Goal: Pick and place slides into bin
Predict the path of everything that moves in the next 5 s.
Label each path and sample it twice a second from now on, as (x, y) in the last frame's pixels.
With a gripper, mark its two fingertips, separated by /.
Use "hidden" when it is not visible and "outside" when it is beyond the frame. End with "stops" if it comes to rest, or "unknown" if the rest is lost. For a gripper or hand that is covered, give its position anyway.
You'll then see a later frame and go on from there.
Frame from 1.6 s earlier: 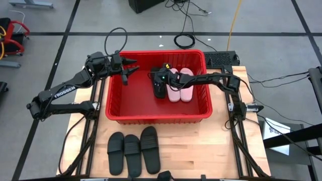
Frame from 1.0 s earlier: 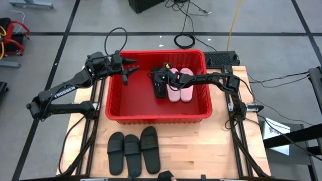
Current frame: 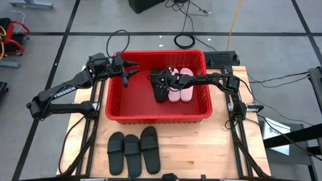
robot's left gripper: (137, 64)/(139, 70) (137, 64)/(139, 70) (137, 64)/(139, 70) (130, 63)/(132, 70) (128, 77)/(128, 85) (128, 99)/(127, 107) (133, 119)/(133, 127) (130, 133)/(133, 140) (132, 139)/(136, 146) (137, 149)/(141, 155) (141, 161)/(145, 168)
robot's right gripper: (161, 79)/(163, 74) (163, 78)/(164, 73) (162, 80)/(163, 75) (160, 75)/(162, 70) (157, 77)/(158, 72) (154, 92)/(155, 86) (155, 111)/(155, 105) (159, 126)/(159, 120) (162, 145)/(162, 138) (163, 149)/(162, 142) (162, 151)/(161, 144)

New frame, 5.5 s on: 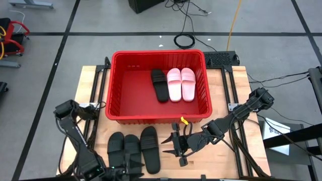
black slide sandal: (150, 150) (150, 150) (150, 150) (150, 150) (151, 150) (151, 149) (151, 148) (151, 147) (151, 147) (150, 153) (148, 159)
robot's left gripper: (144, 167)/(144, 175) (151, 163)/(150, 170) (151, 152)/(150, 159) (150, 148)/(149, 155) (150, 144)/(149, 150) (151, 140)/(151, 146) (149, 137)/(150, 143) (150, 138)/(151, 140) (151, 140)/(151, 140) (149, 142)/(149, 143) (147, 148)/(147, 148)

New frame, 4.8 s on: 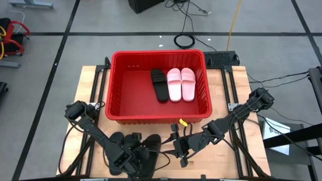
black slide sandal: (149, 157) (146, 162) (143, 163) (140, 164) (138, 149) (136, 125) (137, 108) (138, 97) (139, 87) (141, 82) (142, 82)
robot's left gripper: (148, 146)/(148, 146) (145, 151)/(145, 152) (144, 157)/(144, 157) (138, 156)/(138, 156) (137, 142)/(137, 142) (135, 113)/(135, 113) (135, 93)/(135, 93) (133, 80)/(133, 80) (136, 73)/(136, 73) (137, 72)/(137, 73) (139, 73)/(139, 74)
robot's right gripper: (162, 151)/(160, 144) (162, 151)/(160, 144) (164, 150)/(163, 143) (164, 150)/(162, 143) (164, 150)/(162, 143) (160, 137)/(160, 130) (158, 119)/(158, 113) (158, 98)/(160, 92) (169, 79)/(171, 74) (169, 77)/(171, 71) (171, 72)/(173, 67)

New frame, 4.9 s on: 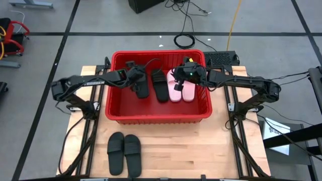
robot's left gripper: (138, 73)/(138, 74) (141, 74)/(141, 75) (147, 75)/(147, 76) (146, 78)/(146, 79) (146, 76)/(146, 81) (145, 77)/(145, 83) (147, 78)/(147, 84) (145, 77)/(145, 83) (139, 79)/(140, 86) (134, 88)/(136, 94) (134, 111)/(136, 119)
robot's right gripper: (171, 72)/(172, 67) (171, 71)/(173, 66) (170, 73)/(171, 67) (170, 73)/(171, 67) (169, 72)/(171, 67) (169, 72)/(171, 67) (169, 72)/(171, 67) (167, 75)/(169, 70) (165, 82)/(166, 77) (161, 100)/(162, 95) (161, 113)/(160, 107)

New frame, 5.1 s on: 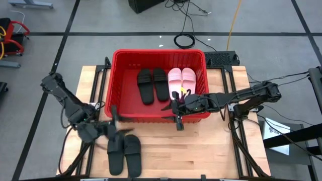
robot's left gripper: (135, 120)/(135, 129) (136, 148)/(133, 156) (132, 154)/(129, 161) (121, 154)/(121, 161) (117, 148)/(116, 155) (118, 144)/(118, 150) (116, 138)/(116, 143) (116, 139)/(116, 141) (116, 141)/(116, 141) (114, 142)/(114, 143) (118, 146)/(118, 146)
robot's right gripper: (161, 116)/(160, 110) (163, 128)/(162, 122) (166, 137)/(164, 130) (165, 133)/(163, 127) stops

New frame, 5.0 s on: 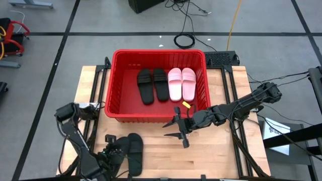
black slide sandal: (117, 158) (116, 158) (116, 150) (117, 130) (119, 105) (123, 90) (128, 81) (131, 80) (131, 80) stops
robot's left gripper: (118, 146)/(118, 146) (123, 146)/(123, 146) (124, 139)/(124, 139) (124, 117)/(125, 117) (123, 91)/(123, 91) (128, 77)/(128, 78) (129, 66)/(129, 67) (132, 69)/(132, 70) (131, 70)/(131, 70) (129, 70)/(129, 71) (128, 72)/(128, 72)
robot's right gripper: (164, 134)/(162, 127) (164, 134)/(162, 127) (164, 134)/(162, 127) (164, 134)/(162, 127) (162, 124)/(162, 117) (160, 107)/(161, 100) (164, 84)/(166, 78) (165, 78)/(167, 72) (169, 68)/(171, 63) stops

